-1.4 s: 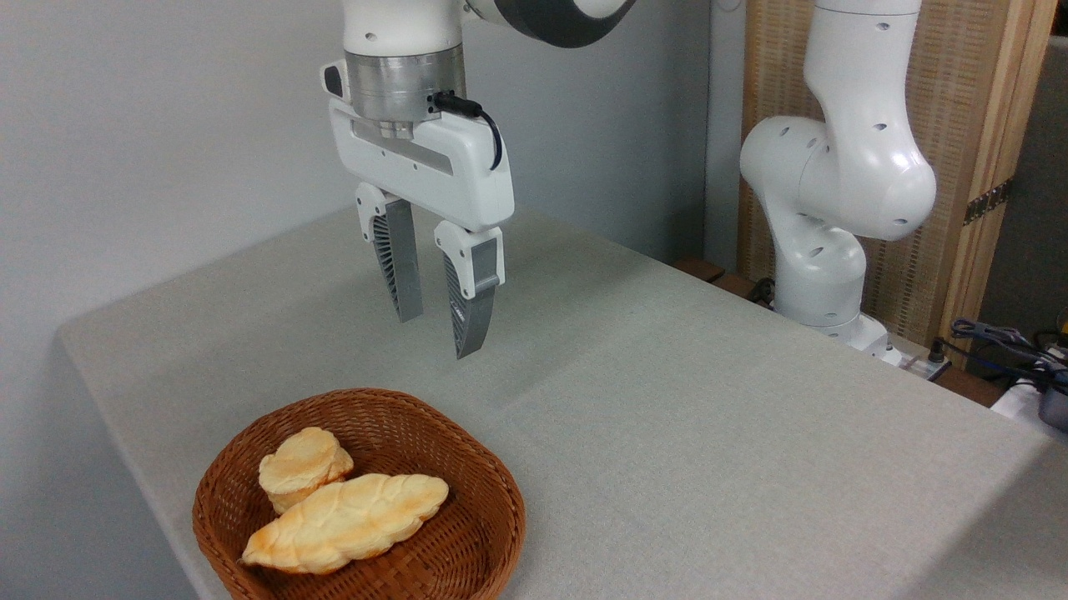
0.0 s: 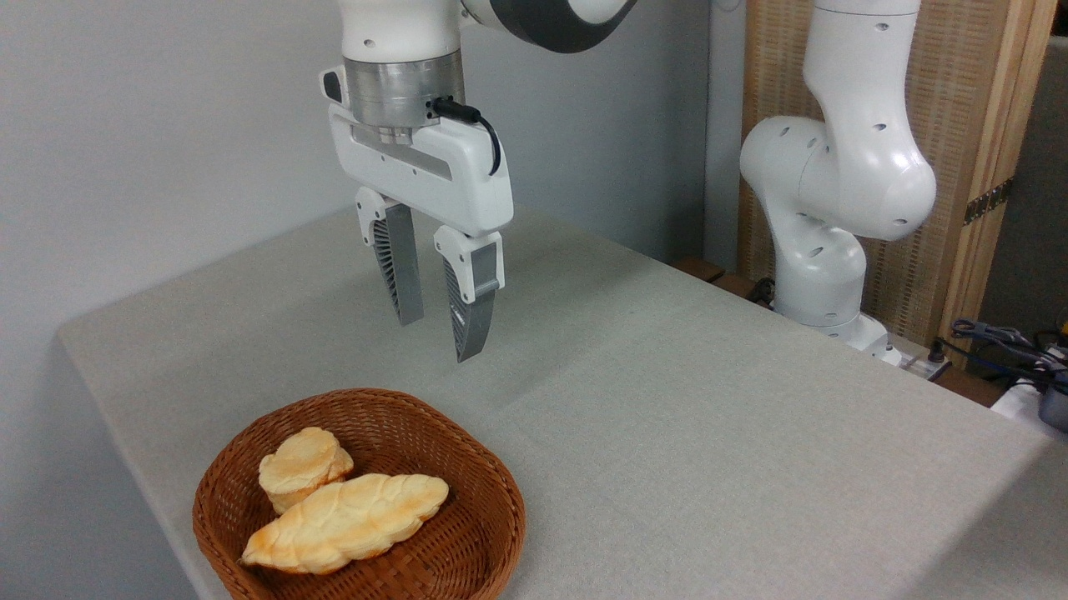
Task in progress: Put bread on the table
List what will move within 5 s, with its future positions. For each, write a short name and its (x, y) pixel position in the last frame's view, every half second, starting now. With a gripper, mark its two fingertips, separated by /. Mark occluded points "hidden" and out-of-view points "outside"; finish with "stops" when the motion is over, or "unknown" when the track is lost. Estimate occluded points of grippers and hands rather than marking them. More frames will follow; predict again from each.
small round bread roll: (305, 470) (305, 470) (305, 470) (305, 470) (305, 470) (305, 470) (305, 470) (305, 470) (300, 472) (338, 402) (411, 364)
robot gripper: (411, 323)/(467, 358) (411, 323)/(467, 358) (408, 327)/(464, 362) (393, 342)/(449, 380) (367, 366)/(421, 407) (305, 413)/(351, 461) (289, 437)/(327, 488) (289, 442)/(324, 490) (290, 448)/(314, 478) (327, 379)/(353, 405) (398, 344)/(426, 366)

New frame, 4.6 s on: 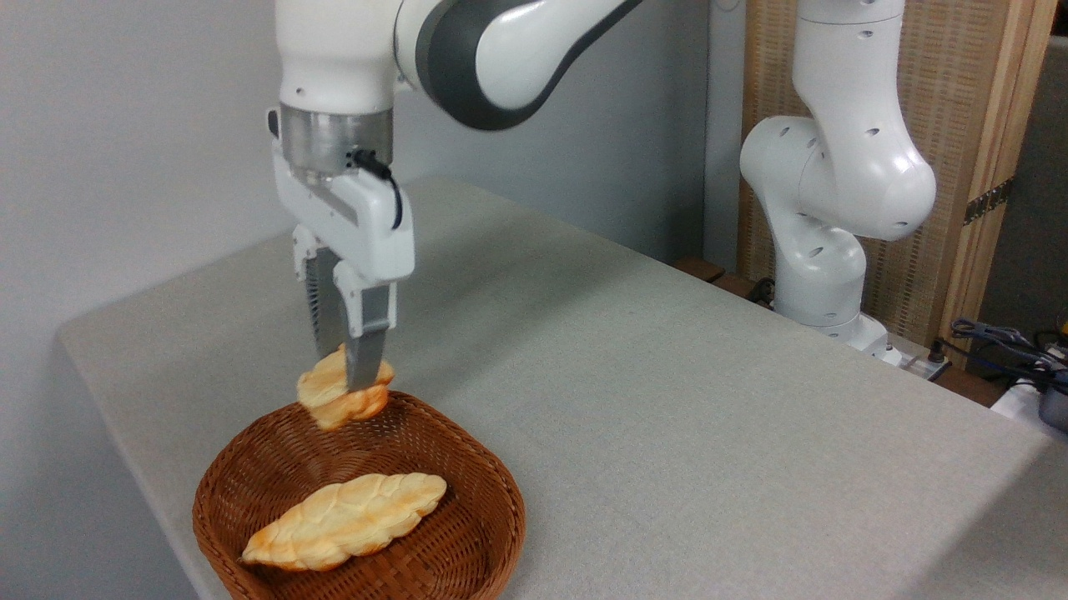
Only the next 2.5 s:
small round bread roll: (345, 388) (427, 358) (469, 363) (491, 382) stops
robot gripper: (334, 365)/(360, 390) (414, 338)/(442, 360) (454, 348)/(482, 368) (451, 352)/(492, 387) (425, 333)/(469, 372) (402, 335)/(451, 376)

